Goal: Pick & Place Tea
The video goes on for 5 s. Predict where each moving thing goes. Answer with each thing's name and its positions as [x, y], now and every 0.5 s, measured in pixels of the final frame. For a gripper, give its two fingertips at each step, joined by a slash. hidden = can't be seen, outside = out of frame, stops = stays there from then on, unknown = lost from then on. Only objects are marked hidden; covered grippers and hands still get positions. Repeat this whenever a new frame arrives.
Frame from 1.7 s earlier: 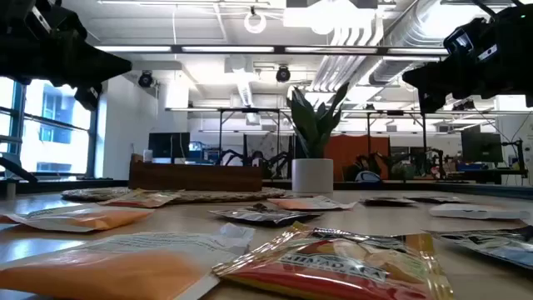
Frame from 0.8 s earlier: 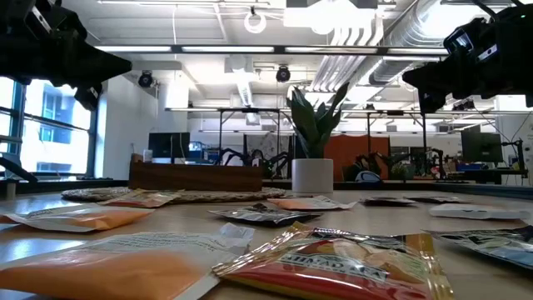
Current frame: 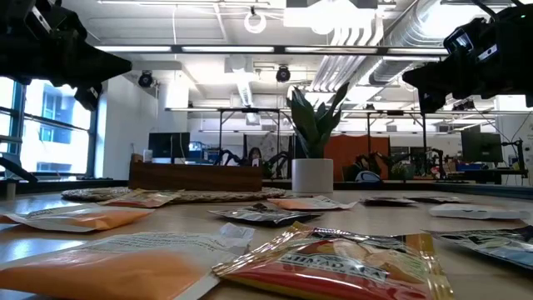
robot's left gripper: [131, 69]/[131, 69] [131, 69]/[131, 69] [131, 69]/[131, 69] [131, 69]/[131, 69] [131, 69]/[131, 69] [131, 69]/[131, 69] [131, 69]/[131, 69] [131, 67]/[131, 67] [131, 67]/[131, 67] [133, 65]/[133, 65] [136, 59]/[136, 59]

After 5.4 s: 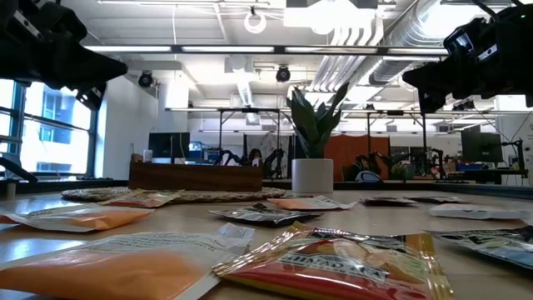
robot's left gripper: [126, 69]/[126, 69] [134, 97]/[127, 90] [141, 140]/[137, 131] [132, 188]/[134, 183] [138, 190]/[141, 184] [140, 196]/[143, 189] [141, 194]/[143, 186] [141, 193]/[142, 185] [141, 193]/[141, 189] [143, 191]/[143, 187] [150, 184]/[148, 178]
robot's right gripper: [402, 78]/[401, 78] [402, 78]/[401, 78] [401, 79]/[400, 79] [400, 78]/[400, 78] [400, 78]/[399, 78] [399, 75]/[398, 76] [373, 53]/[373, 54] [276, 49]/[276, 50] [234, 49]/[234, 50] [249, 95]/[250, 95] [246, 96]/[247, 97]

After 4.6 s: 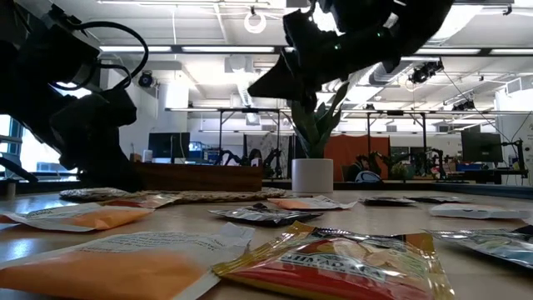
red and gold tea packet: [142, 200] [142, 200] [142, 200] [139, 197] [142, 195] [171, 199] [177, 200] [177, 200] [177, 196] [177, 192] [174, 182]
robot's left gripper: [144, 191]/[144, 187] [156, 175]/[150, 167] [154, 181]/[150, 172] [146, 196]/[145, 189] [143, 199]/[141, 192] [137, 203]/[134, 192] [138, 202]/[135, 193] [141, 199]/[139, 188] [142, 198]/[139, 187] [143, 197]/[140, 187] [148, 193]/[147, 184]
robot's right gripper: [247, 93]/[247, 94] [245, 94]/[246, 95] [204, 94]/[205, 98] [175, 174]/[183, 179] [166, 192]/[173, 196] [164, 187]/[171, 190] [161, 181]/[167, 184] [173, 172]/[177, 173] [172, 182]/[179, 183] [173, 198]/[180, 199] [180, 174]/[181, 174]

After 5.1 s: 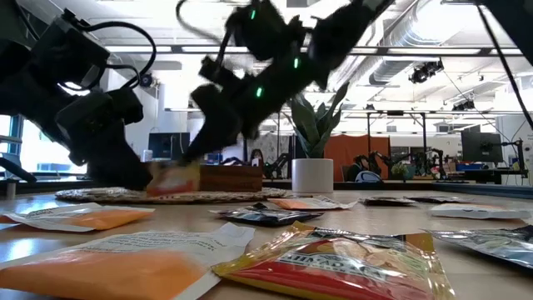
red and gold tea packet: [173, 179] [202, 142] [204, 143] [202, 156] [202, 164] stops
robot's left gripper: [151, 188]/[150, 179] [154, 179]/[152, 167] [167, 161]/[165, 150] [168, 161]/[165, 152] [168, 162]/[165, 153] [167, 164]/[163, 155] [166, 164]/[163, 155] [167, 163]/[164, 155] [160, 164]/[154, 148] [168, 162]/[170, 152] [166, 165]/[166, 154]
robot's right gripper: [193, 150]/[193, 150] [213, 113]/[214, 113] [207, 129]/[207, 129] [211, 136]/[212, 135] [202, 131]/[207, 129] [205, 88]/[210, 87] [224, 110]/[228, 109] [257, 135]/[259, 133] [286, 177]/[289, 175] [296, 186]/[298, 184] [299, 205]/[301, 204]

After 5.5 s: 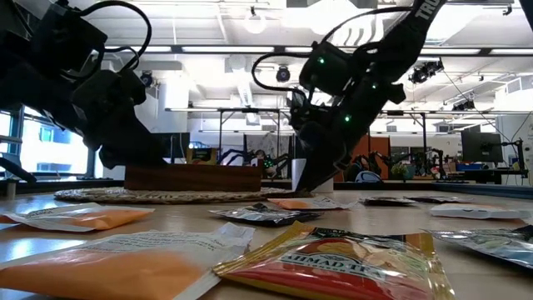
red and gold tea packet: [288, 195] [268, 132] [242, 99] [220, 71] [218, 70] [214, 92] [203, 108] [192, 137] [188, 155] stops
robot's left gripper: [165, 165]/[166, 154] [173, 153]/[177, 139] [196, 91]/[201, 75] [209, 87]/[219, 73] [214, 79]/[219, 73] [216, 97]/[216, 97] [200, 113]/[200, 113] [179, 140]/[179, 140] [181, 161]/[181, 161] [188, 150]/[186, 153] [186, 152]/[186, 153]
robot's right gripper: [313, 213]/[313, 213] [262, 127]/[262, 127] [238, 83]/[238, 83] [229, 71]/[229, 71] [223, 68]/[224, 68] [227, 93]/[232, 91] [256, 93]/[262, 88] stops

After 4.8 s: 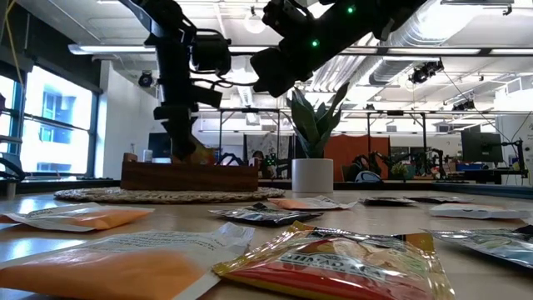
red and gold tea packet: [191, 154] [188, 155] [185, 155] [183, 159] [182, 164] stops
robot's left gripper: [186, 152]/[185, 154] [178, 151]/[178, 151] [175, 149]/[175, 149] [172, 151]/[171, 151] [182, 144]/[177, 150] [183, 110]/[182, 113] [150, 68]/[148, 62] [34, 147]/[24, 137] [24, 171]/[14, 159] outside outside
robot's right gripper: [254, 90]/[259, 87] [254, 90]/[259, 87] [253, 91]/[257, 88] [252, 91]/[256, 89] [249, 91]/[254, 89] [250, 92]/[254, 90] [256, 94]/[260, 90] [232, 77]/[236, 75] stops

